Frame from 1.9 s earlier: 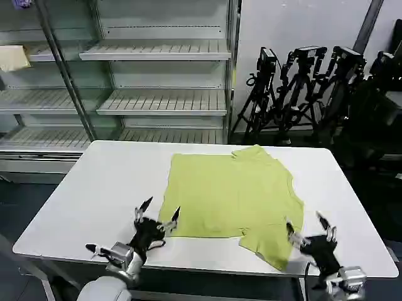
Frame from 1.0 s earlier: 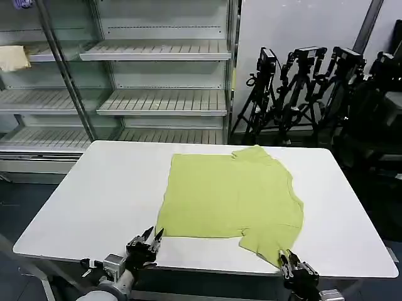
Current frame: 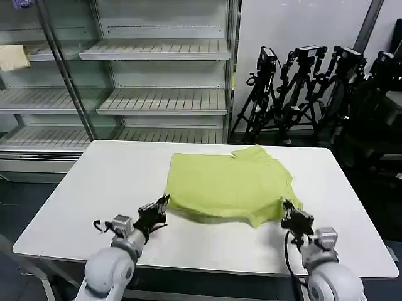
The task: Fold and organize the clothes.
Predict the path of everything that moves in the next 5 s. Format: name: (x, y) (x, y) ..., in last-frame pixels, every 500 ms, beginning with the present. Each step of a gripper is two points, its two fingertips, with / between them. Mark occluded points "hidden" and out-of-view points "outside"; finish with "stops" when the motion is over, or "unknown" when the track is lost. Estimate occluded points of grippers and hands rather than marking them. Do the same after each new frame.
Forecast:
lime green T-shirt: (232, 186) (230, 180) (231, 181) (233, 182) (234, 182) (231, 197) (224, 216) stops
robot's left gripper: (169, 193)/(170, 193) (161, 184)/(180, 185) (164, 192)/(183, 195) (172, 197)/(172, 197) (173, 203)/(173, 203) (161, 223)/(161, 223) (133, 229)/(156, 236) (143, 198)/(165, 206) (158, 176)/(176, 180) (167, 177)/(167, 177) (166, 178)/(167, 178)
robot's right gripper: (278, 187)/(278, 187) (267, 178)/(288, 176) (280, 193)/(299, 192) (291, 202)/(291, 202) (291, 206)/(291, 206) (291, 222)/(291, 222) (285, 231)/(311, 225) (272, 185)/(296, 182) (253, 164)/(273, 162) (256, 163)/(256, 163) (251, 165)/(251, 165)

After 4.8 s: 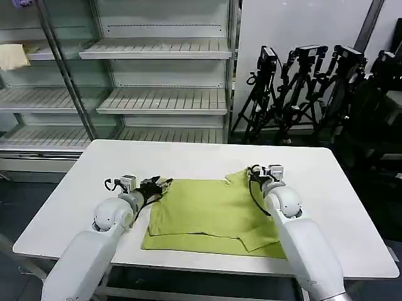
lime green T-shirt: (224, 216) (224, 216) (224, 216) (224, 216) (224, 216) (223, 220) (223, 225) (224, 228) (224, 228) (224, 228) (220, 228)
robot's left gripper: (166, 179)/(166, 179) (167, 178)/(167, 178) (167, 180)/(167, 180) (169, 181)/(169, 181) (169, 180)/(170, 180) (161, 182)/(162, 182) (158, 198)/(159, 198) (150, 203)/(169, 210) (151, 211)/(172, 215) (162, 219)/(163, 219) (163, 224)/(163, 224)
robot's right gripper: (252, 165)/(252, 165) (252, 166)/(252, 166) (245, 165)/(263, 164) (253, 168)/(253, 168) (257, 165)/(257, 165) (260, 170)/(260, 170) (269, 188)/(269, 188) (261, 198)/(283, 194) (265, 200)/(288, 195) stops

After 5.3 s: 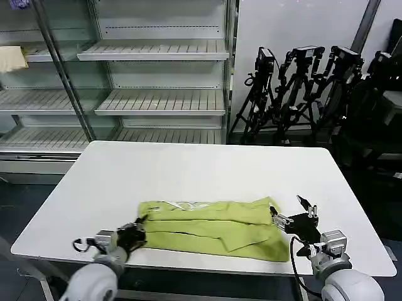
lime green T-shirt: (214, 228) (179, 227) (194, 227) (202, 228) (203, 228) (204, 228) (204, 228) (202, 227) (151, 218) (120, 208) (152, 211)
robot's left gripper: (146, 219)/(147, 219) (108, 201)/(108, 201) (165, 198)/(165, 198) (198, 202)/(220, 213) (205, 188)/(229, 198) (176, 204)/(198, 210) (170, 216)/(170, 216) (172, 219)/(172, 219) (129, 201)/(129, 202) (99, 172)/(99, 172) (187, 208)/(187, 208)
robot's right gripper: (268, 199)/(292, 193) (268, 202)/(292, 196) (272, 202)/(297, 196) (278, 199)/(303, 192) stops

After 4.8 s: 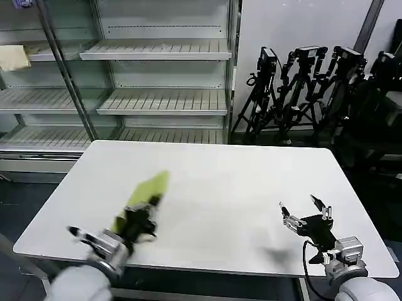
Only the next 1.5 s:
lime green T-shirt: (139, 207) (171, 218) (196, 227) (196, 227)
robot's left gripper: (151, 189)/(151, 190) (208, 206)/(231, 221) (226, 183)/(249, 196) (165, 162)/(187, 172)
robot's right gripper: (280, 199)/(306, 192) (282, 194)/(308, 187) (284, 179)/(310, 172) (280, 169)/(306, 162)

